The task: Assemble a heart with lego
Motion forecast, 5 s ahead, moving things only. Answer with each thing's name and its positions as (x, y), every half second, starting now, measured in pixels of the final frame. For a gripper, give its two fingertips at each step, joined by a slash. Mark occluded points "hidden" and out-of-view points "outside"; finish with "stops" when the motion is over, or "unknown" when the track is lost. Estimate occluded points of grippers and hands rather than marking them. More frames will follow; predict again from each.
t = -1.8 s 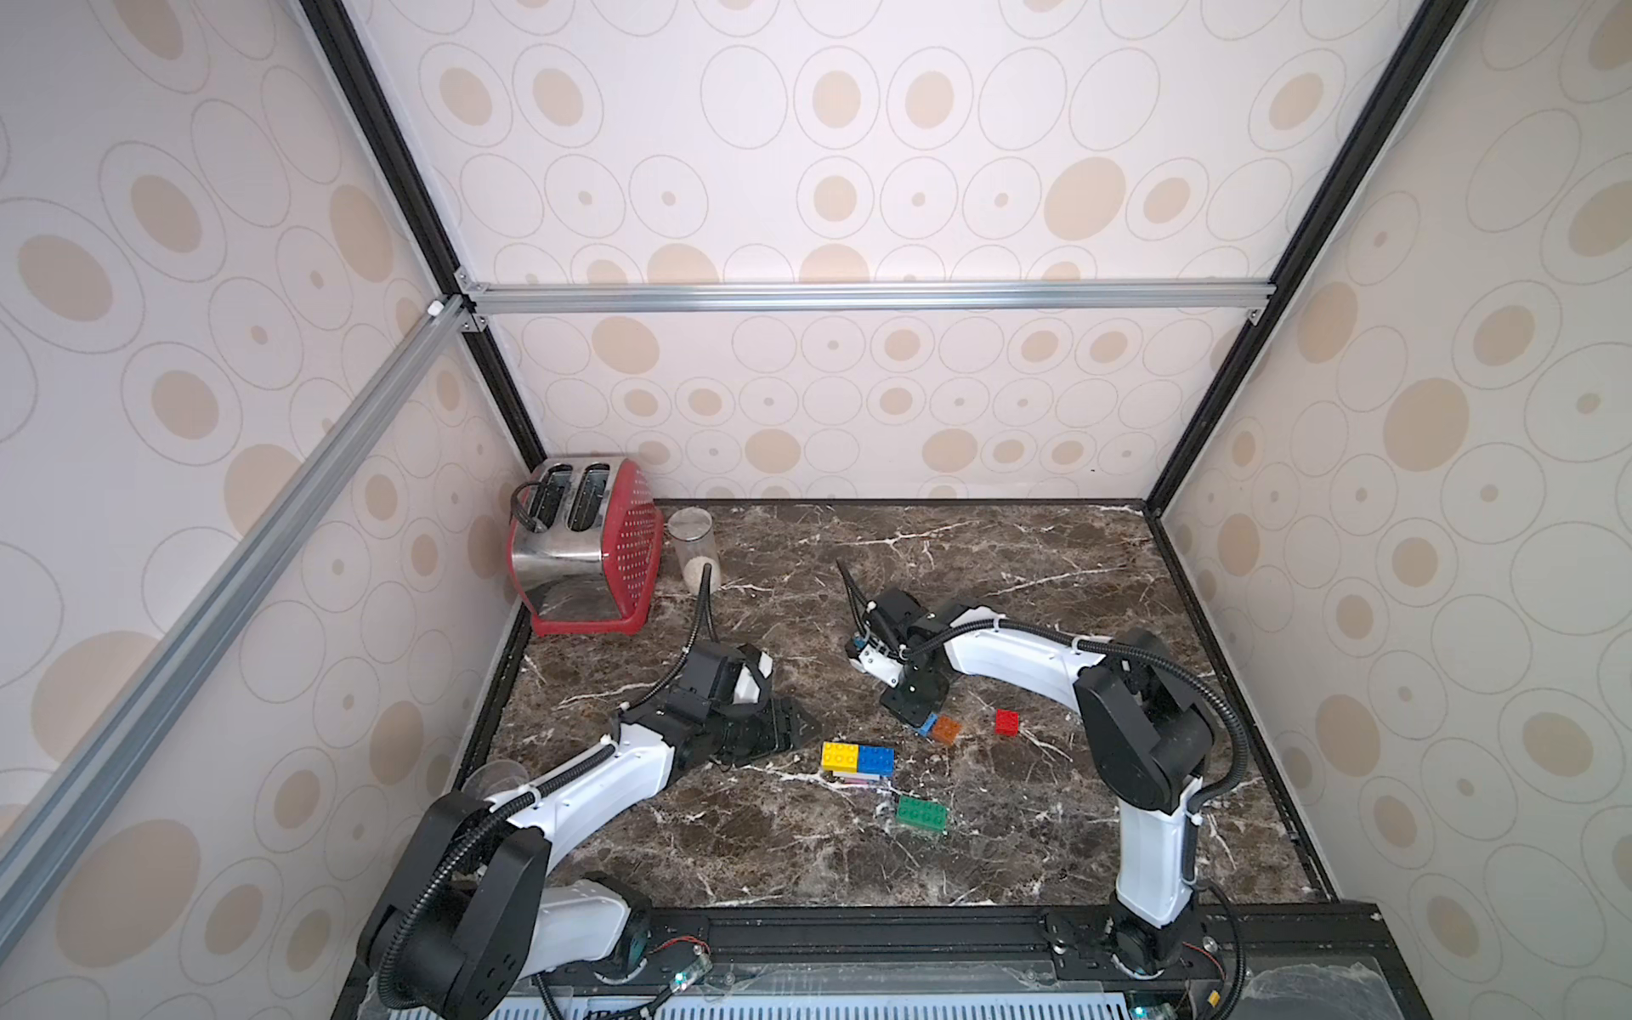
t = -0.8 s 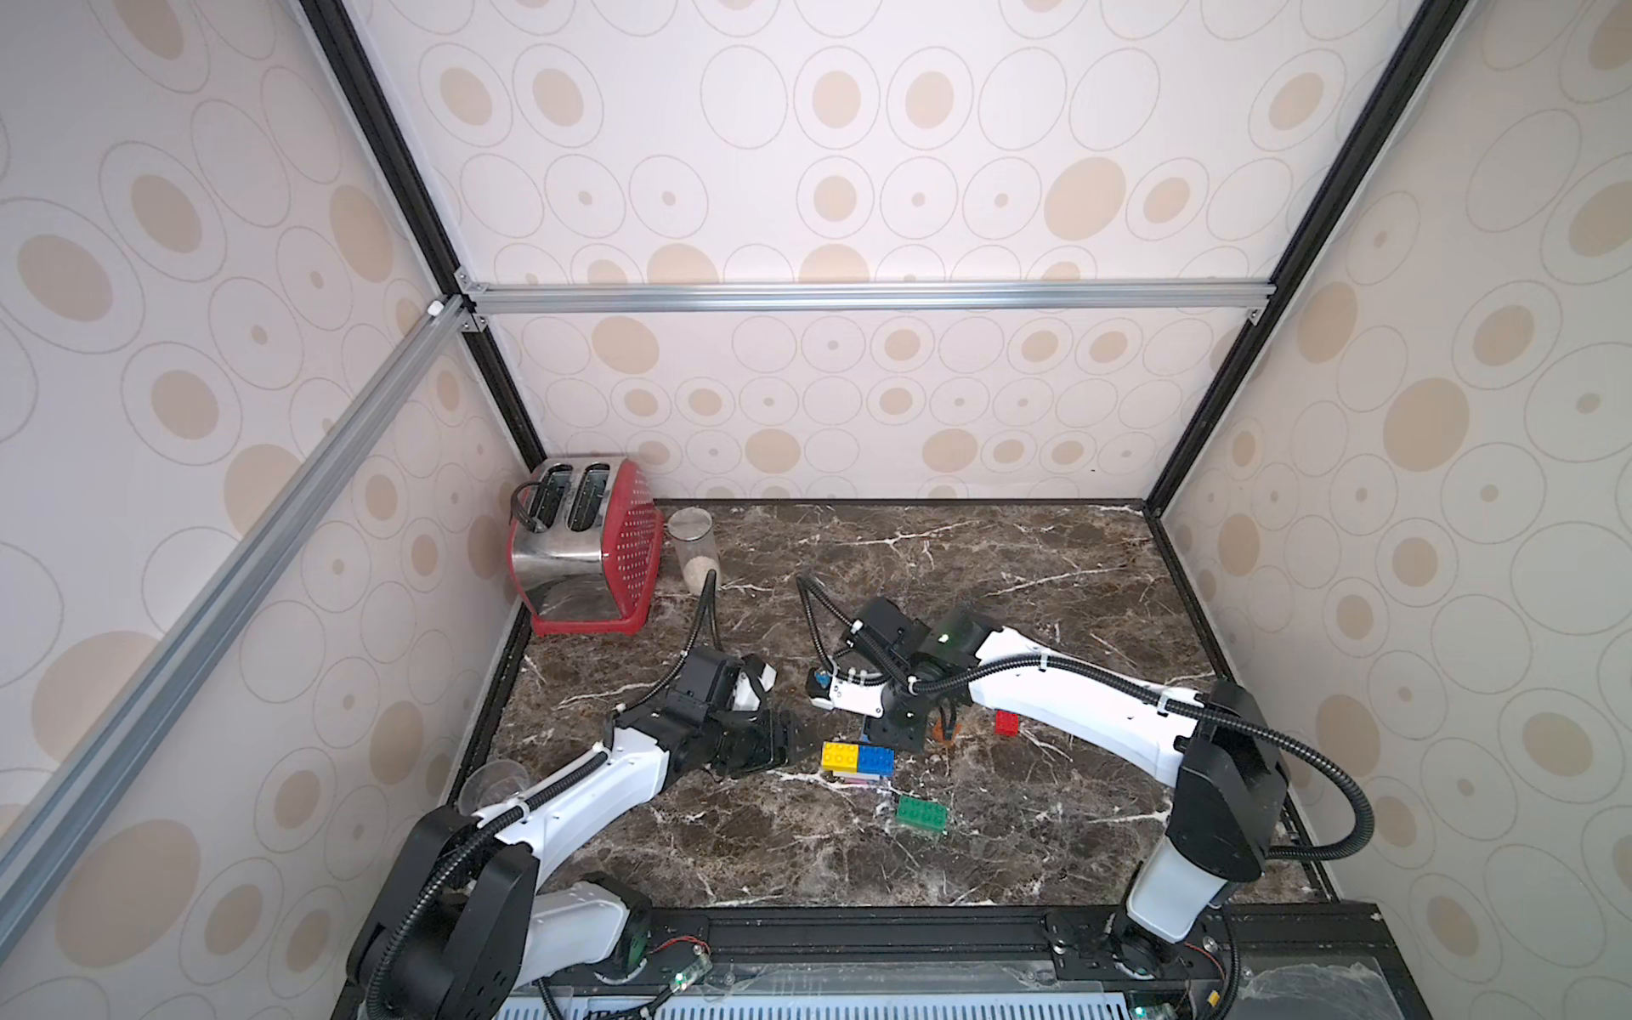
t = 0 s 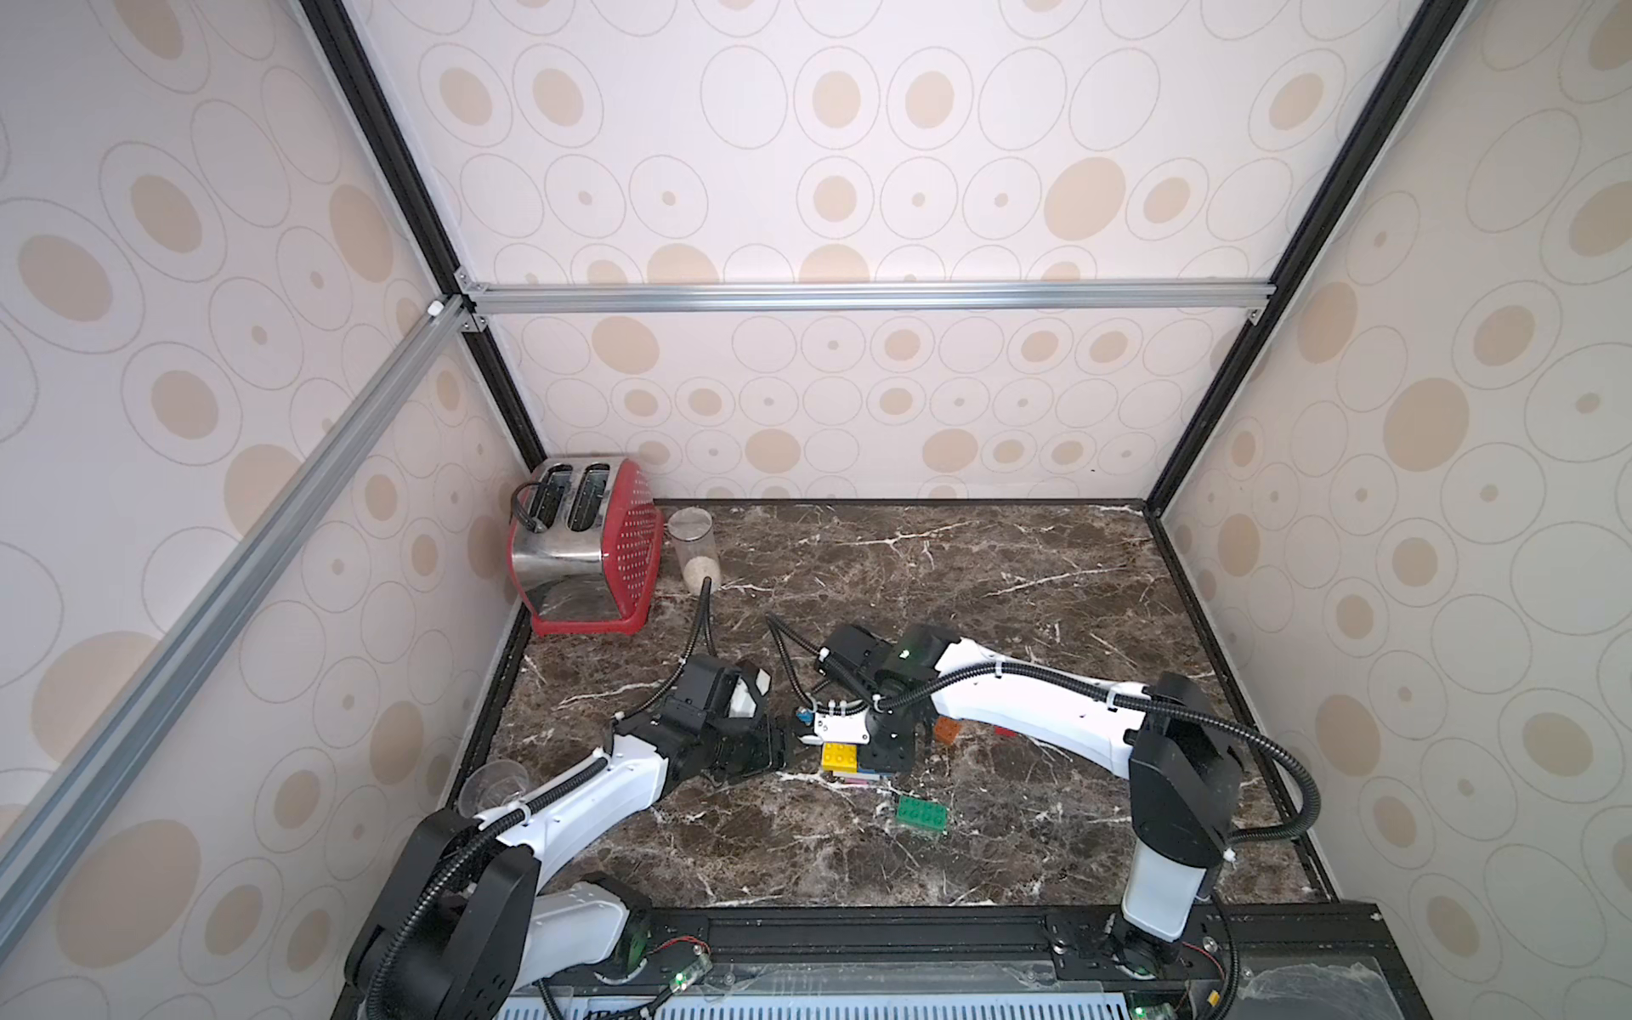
robot's left gripper: (782, 762)/(815, 749) (783, 761)/(815, 749) (789, 756)/(818, 744) (802, 759)/(822, 748) (814, 765)/(829, 757) (813, 763)/(828, 755) (811, 762)/(828, 754) (814, 766)/(838, 754) stops

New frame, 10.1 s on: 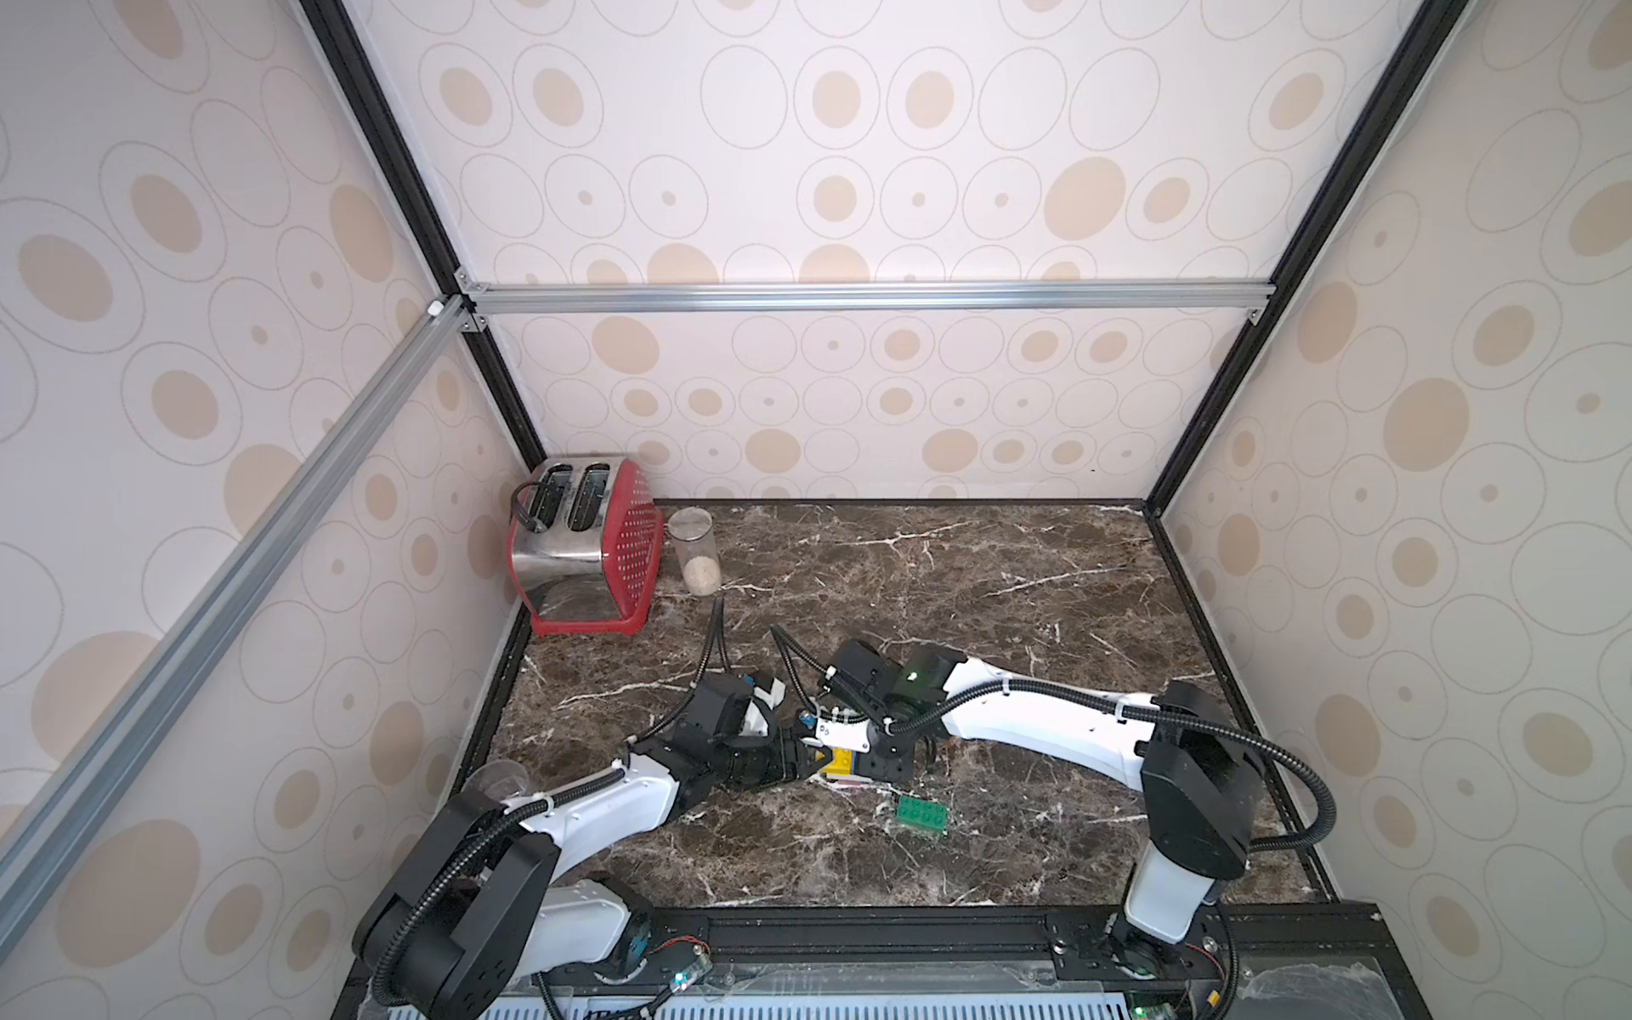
green lego brick: (921, 813) (921, 813) (921, 813) hidden hidden (904, 829) (903, 835) stops
robot's right gripper: (871, 772)/(875, 741) (877, 766)/(886, 718) (921, 815)/(943, 769) (907, 837)/(933, 795) (900, 856)/(923, 815) (899, 858)/(917, 825) (906, 859)/(919, 829) (901, 859)/(923, 815) (907, 860)/(923, 830) stops

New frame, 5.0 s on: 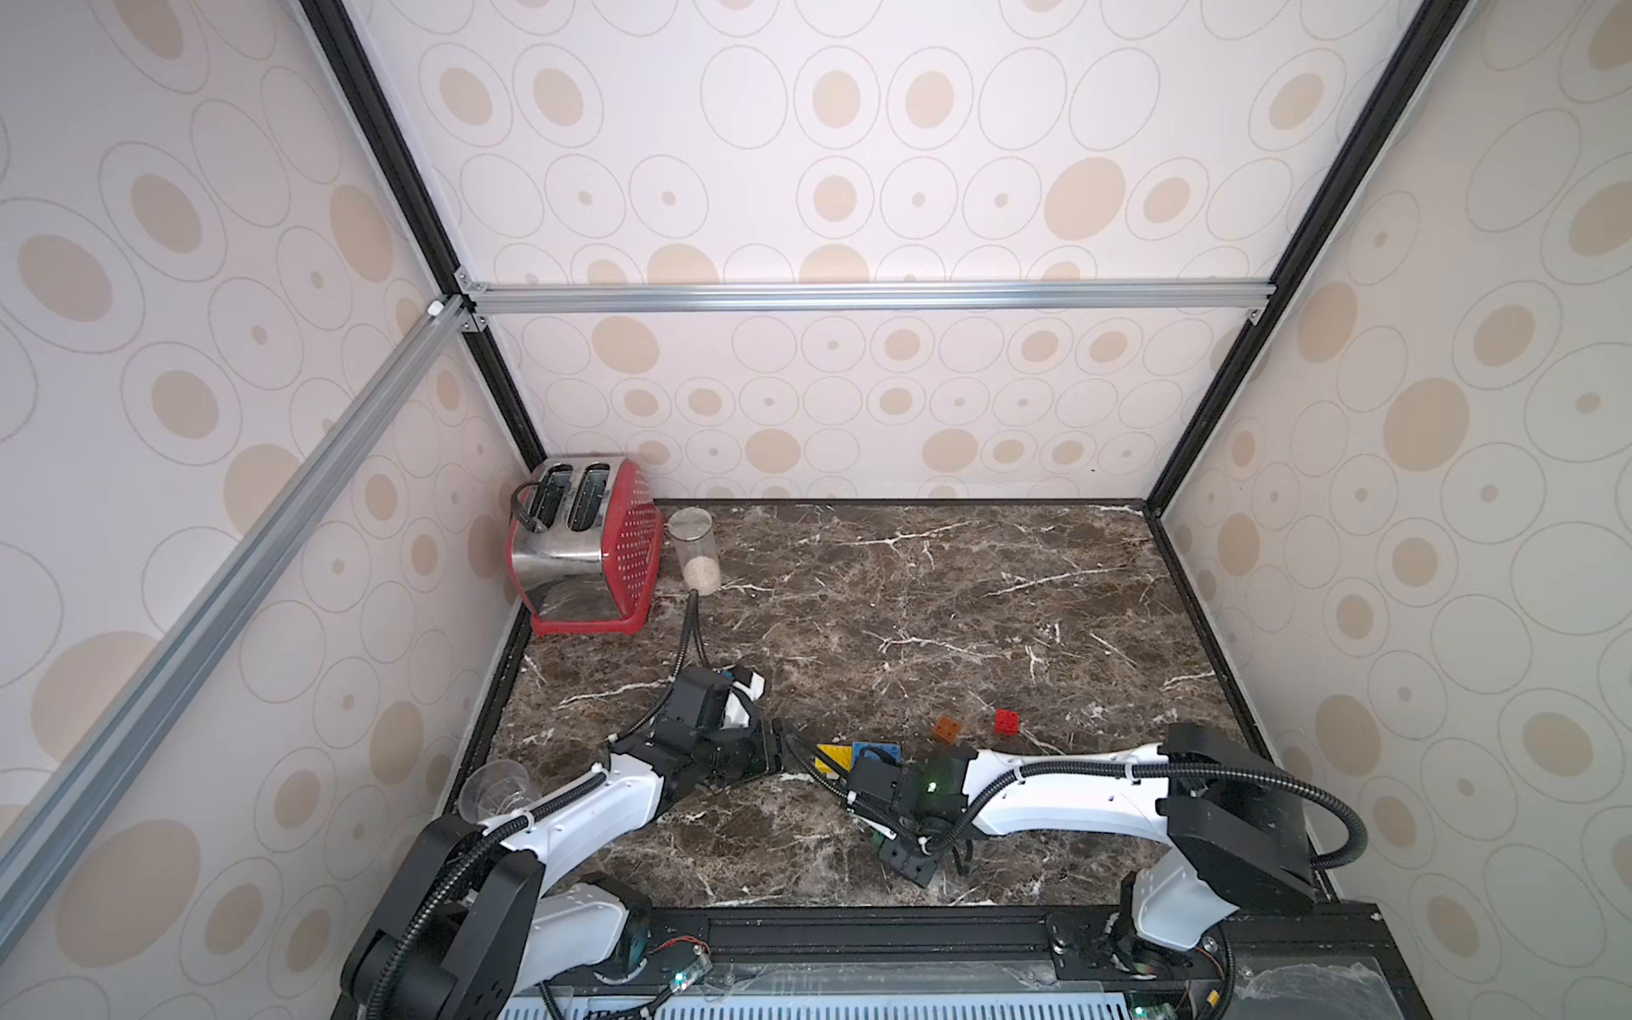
green lego brick: (895, 841) (880, 827) (866, 812) (852, 797) (841, 776) (830, 755) stops
robot's left gripper: (783, 760)/(813, 746) (783, 760)/(813, 746) (781, 759)/(812, 746) (744, 726)/(770, 706) (741, 733)/(767, 711) stops
robot's right gripper: (902, 861)/(914, 837) (898, 858)/(909, 835) (895, 853)/(904, 833) (852, 790)/(855, 767) (828, 760)/(828, 739) stops

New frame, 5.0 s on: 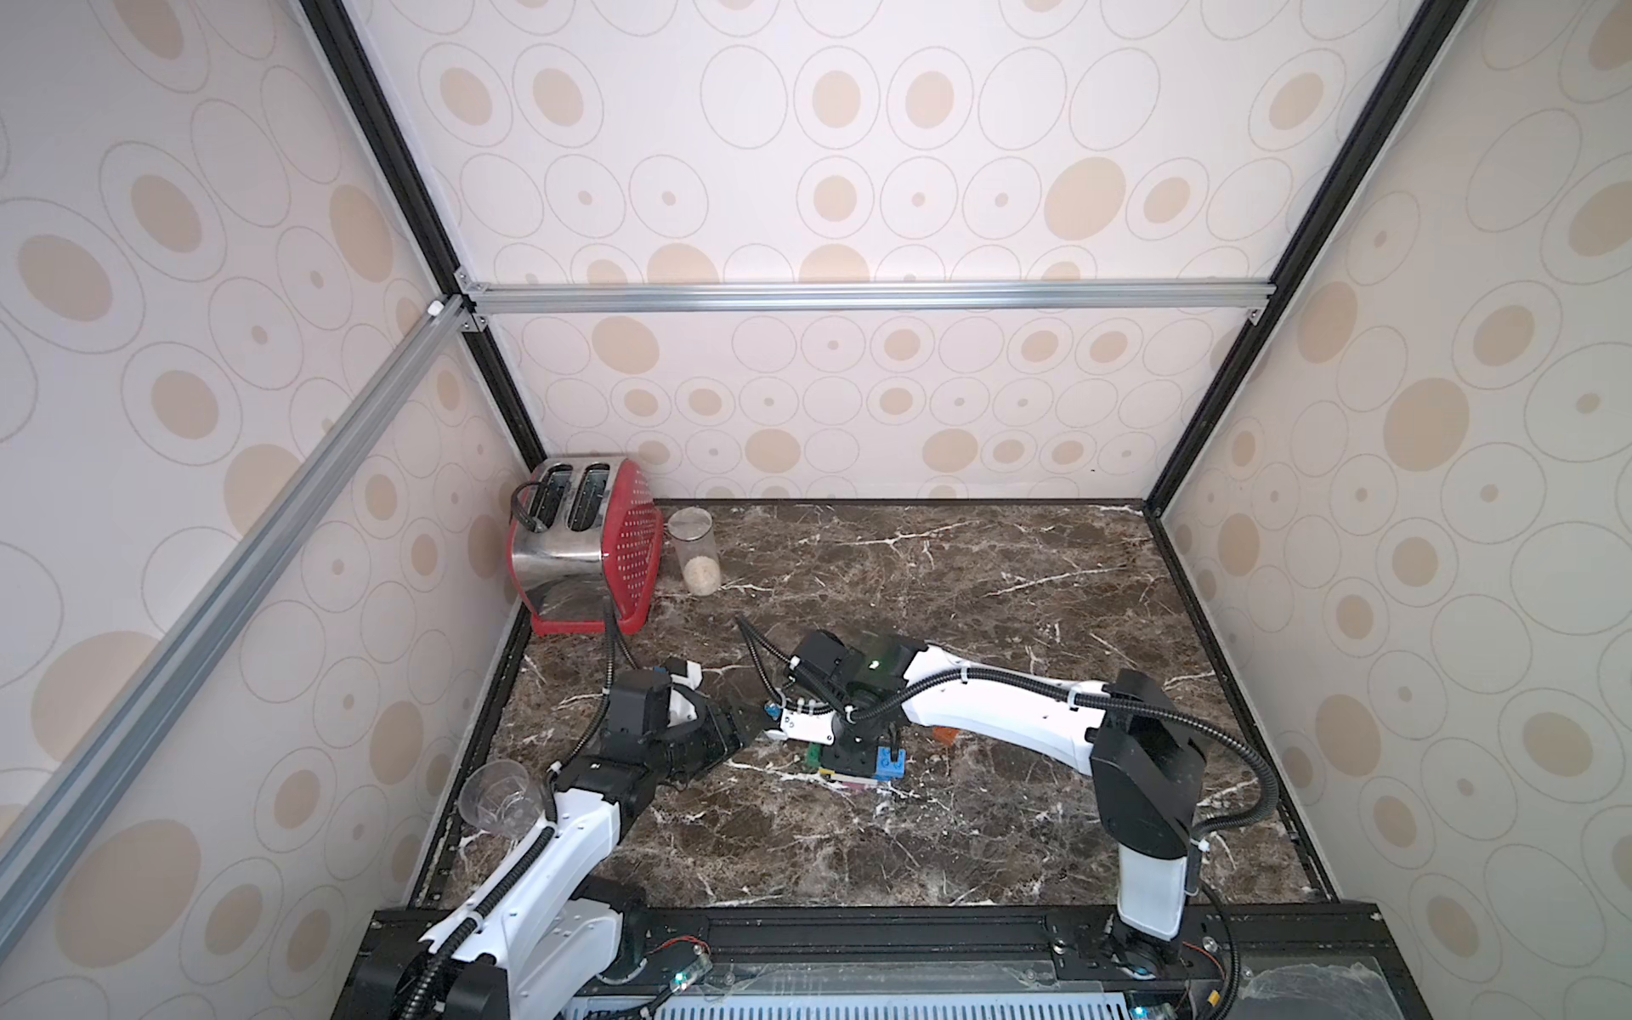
robot's left gripper: (740, 739)/(767, 716) (740, 739)/(767, 716) (742, 740)/(772, 715) (761, 751)/(792, 728) (763, 744)/(794, 722) (762, 744)/(793, 722) (761, 745)/(793, 722) (761, 745)/(793, 722) (761, 747)/(794, 724) (779, 750)/(808, 731) (782, 754)/(806, 735)
robot's right gripper: (836, 766)/(839, 747) (842, 770)/(845, 750) (837, 774)/(841, 740) (906, 715)/(926, 685) (985, 716)/(1022, 707) (988, 723)/(1024, 725) (989, 721)/(1018, 722) (992, 715)/(1016, 715) (990, 715)/(1008, 714) (904, 694)/(914, 678) (869, 751)/(871, 731)

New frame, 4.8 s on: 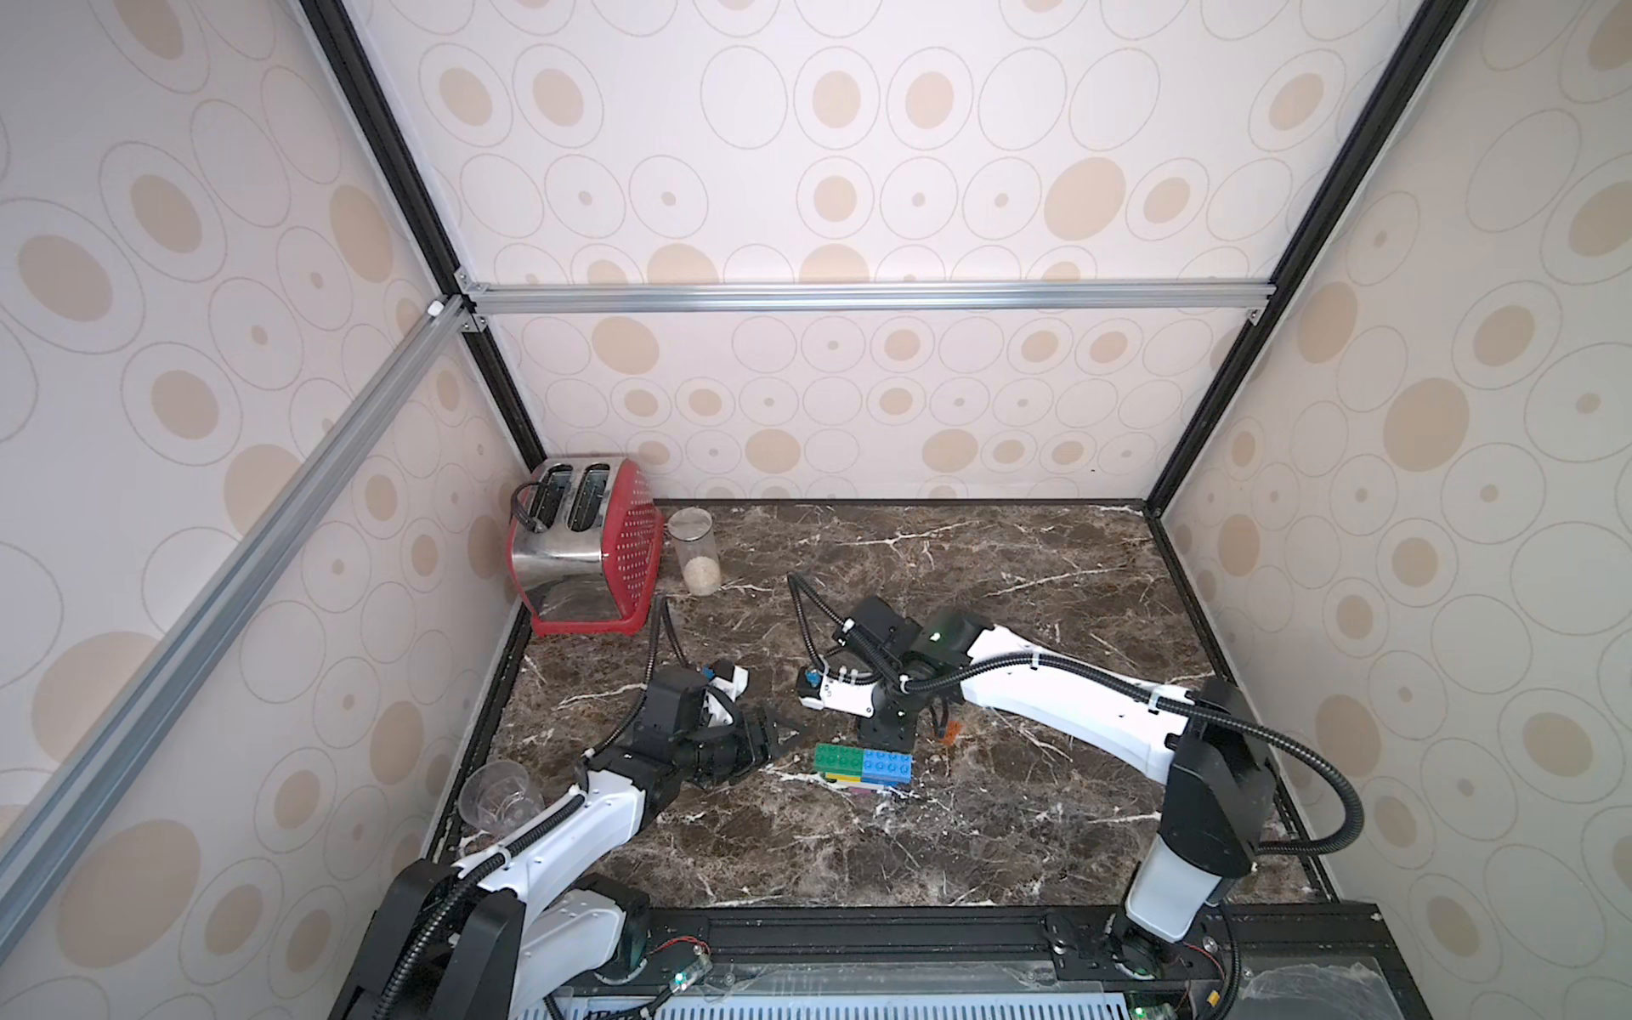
robot's right gripper: (865, 740)/(869, 720) (875, 762)/(877, 742) (868, 761)/(872, 742) (868, 765)/(871, 746) (868, 767)/(872, 748) (872, 768)/(874, 748) (870, 769)/(873, 749) (873, 762)/(875, 742) (870, 765)/(874, 740) (876, 737)/(885, 703) (933, 720)/(954, 696)

